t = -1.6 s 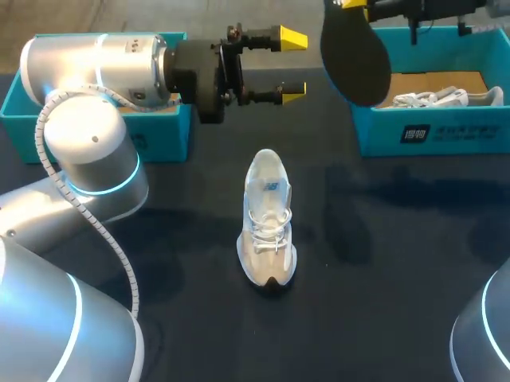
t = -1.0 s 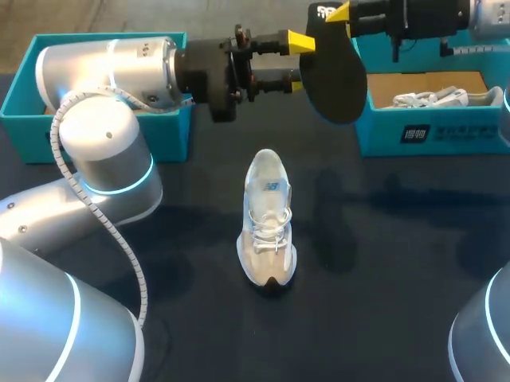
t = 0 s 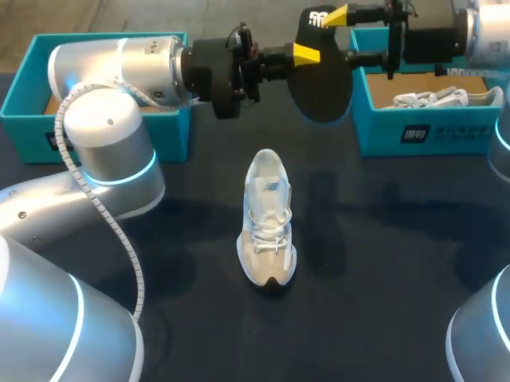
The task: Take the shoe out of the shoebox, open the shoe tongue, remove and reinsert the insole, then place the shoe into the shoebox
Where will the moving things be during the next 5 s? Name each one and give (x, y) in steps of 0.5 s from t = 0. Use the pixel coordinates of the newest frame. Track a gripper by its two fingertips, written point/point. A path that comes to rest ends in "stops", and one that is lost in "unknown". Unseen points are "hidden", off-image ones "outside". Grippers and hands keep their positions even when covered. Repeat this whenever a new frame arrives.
black and blue insole: (320, 67) (310, 67) (300, 68) (293, 64) (293, 56) (292, 49) (293, 50) (295, 58) (299, 68) (301, 76) (302, 79)
robot's left gripper: (318, 58)/(318, 61) (302, 56)/(302, 59) (296, 57)/(296, 60) (293, 50)/(293, 54) (291, 52)/(291, 56) (291, 49)/(291, 52) (293, 44)/(293, 47) (294, 44)/(294, 44) (300, 53)/(299, 51) (300, 62)/(300, 59) (303, 61)/(303, 58)
robot's right gripper: (324, 25)/(325, 54) (358, 34)/(357, 77) (377, 35)/(376, 77) (377, 35)/(376, 77) (377, 35)/(376, 77) (377, 35)/(376, 77) (377, 35)/(376, 77) (377, 35)/(376, 77) (377, 35)/(376, 77) (376, 36)/(376, 78) (365, 16)/(378, 63)

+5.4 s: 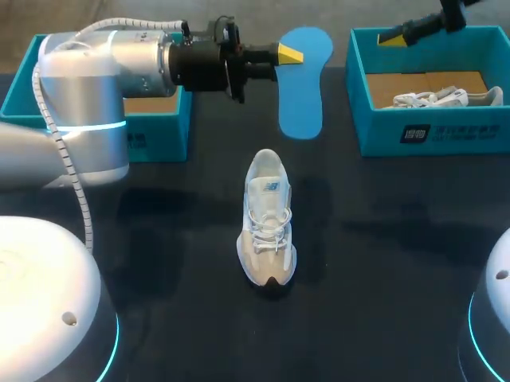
robot's right gripper: outside/(376, 38) outside/(375, 3) outside outside outside outside outside outside/(412, 12) (380, 8)/(422, 40) (385, 9)/(403, 52) (386, 23)/(391, 69)

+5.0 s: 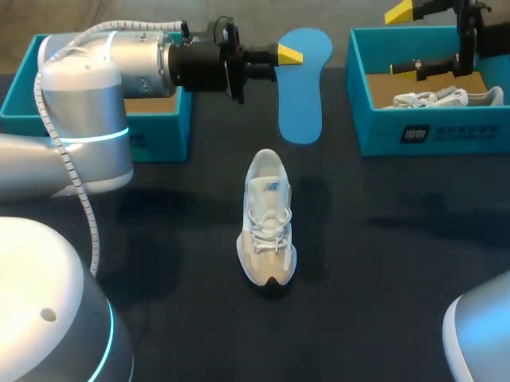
black and blue insole: (302, 84) (302, 84) (305, 78) (297, 68) (297, 56) (297, 45) (298, 40) (299, 47) (299, 60) (298, 62) (300, 57)
robot's left gripper: (302, 62)/(302, 59) (302, 62)/(302, 59) (307, 61)/(307, 58) (298, 55)/(298, 54) (300, 54)/(301, 54) (297, 40)/(297, 42) (298, 41)/(298, 44) (297, 50)/(297, 54) (297, 57)/(297, 60) (298, 59)/(298, 62) (299, 54)/(299, 57)
robot's right gripper: (386, 23)/(391, 69) (383, 29)/(388, 75) (383, 28)/(388, 74) (383, 28)/(388, 74) (383, 28)/(388, 73) (383, 28)/(388, 74) (383, 28)/(388, 73) (383, 28)/(388, 73) (383, 28)/(388, 74) (383, 28)/(388, 74) (371, 31)/(377, 75)

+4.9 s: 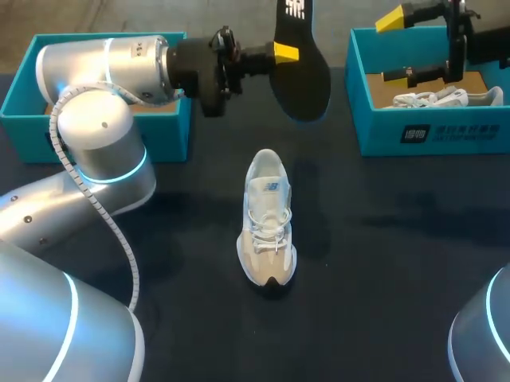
black and blue insole: (299, 59) (307, 51) (324, 47) (331, 47) (333, 48) (340, 49) (345, 47) (347, 44) (342, 41) (329, 41) (307, 49)
robot's left gripper: (298, 56)/(298, 58) (306, 48)/(306, 51) (323, 40)/(323, 42) (331, 39)/(331, 41) (332, 40)/(333, 42) (322, 24)/(322, 52) (292, 31)/(291, 75) (289, 29)/(286, 74) (269, 41)/(264, 91) (256, 61)/(245, 110) (246, 83)/(236, 130)
robot's right gripper: (376, 32)/(381, 76) (351, 27)/(359, 70) (332, 40)/(339, 75) (328, 50)/(331, 68) (328, 57)/(329, 60) (334, 60)/(334, 62) (342, 46)/(342, 48) (343, 49)/(343, 50) (338, 53)/(338, 53) (325, 58)/(325, 58) (304, 73)/(304, 72)

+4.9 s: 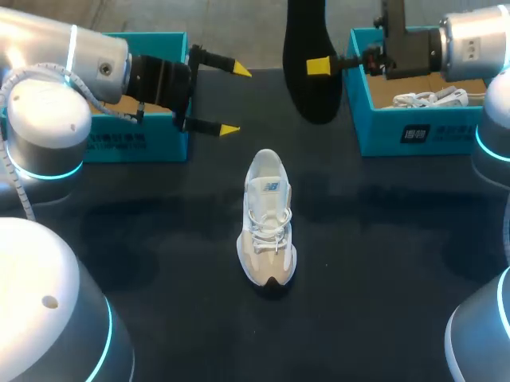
black and blue insole: (311, 45) (292, 65) (291, 67) (290, 68) (282, 71) (271, 75) (263, 81) (260, 85) (259, 84) (263, 90) (268, 101)
robot's left gripper: (248, 77)/(238, 124) (241, 95)/(232, 140) (241, 95)/(232, 140) (233, 105)/(222, 148) (226, 117)/(217, 158) (221, 125)/(212, 165) (221, 125)/(212, 165) (221, 125)/(212, 165) (221, 125)/(212, 166) (218, 128)/(211, 167) (216, 139)/(212, 178)
robot's right gripper: (308, 67)/(308, 67) (290, 90)/(290, 90) (289, 90)/(289, 89) (289, 92)/(289, 92) (280, 98)/(281, 97) (266, 102)/(266, 101) (265, 105)/(265, 104) (258, 112)/(258, 112) (257, 111)/(257, 111) (263, 116)/(263, 115) (265, 127)/(265, 126)

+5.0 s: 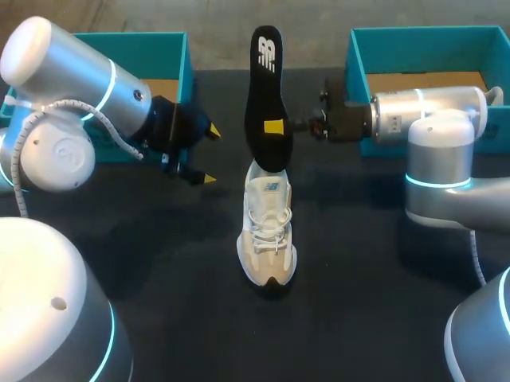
black and blue insole: (268, 101) (263, 109) (265, 119) (263, 129) (263, 134) (263, 142) (263, 148) (265, 149) stops
robot's left gripper: (216, 139)/(212, 178) (223, 146)/(218, 184) (225, 147)/(222, 185) stops
robot's right gripper: (265, 127)/(265, 126) (260, 133)/(260, 133) (261, 143)/(261, 142) (260, 152)/(260, 152) (258, 157)/(258, 157) (260, 166)/(260, 165) (259, 173)/(259, 172) (260, 177)/(260, 177) (257, 174)/(258, 173) (259, 165)/(260, 164) (260, 165)/(260, 164)

